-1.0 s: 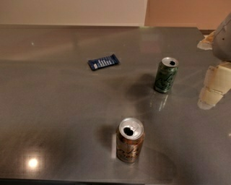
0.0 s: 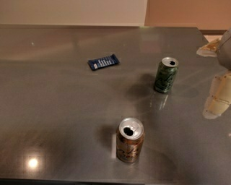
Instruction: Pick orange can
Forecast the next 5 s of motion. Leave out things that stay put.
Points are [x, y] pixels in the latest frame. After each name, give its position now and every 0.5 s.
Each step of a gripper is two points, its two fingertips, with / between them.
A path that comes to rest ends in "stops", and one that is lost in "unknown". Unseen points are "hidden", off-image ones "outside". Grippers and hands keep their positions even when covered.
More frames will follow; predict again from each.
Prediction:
orange can: [130, 140] [130, 140] [130, 140] [130, 140] [130, 140] [130, 140] [130, 140] [130, 141] [130, 142] [129, 139] [129, 131]
robot gripper: [197, 53]/[206, 117] [187, 66]/[204, 135] [174, 80]/[199, 154] [161, 88]/[191, 165] [149, 94]/[182, 173] [138, 99]/[173, 177] [129, 102]/[165, 178] [122, 108]/[153, 172] [119, 124]/[134, 156] [117, 120]/[131, 150] [117, 110]/[131, 142]

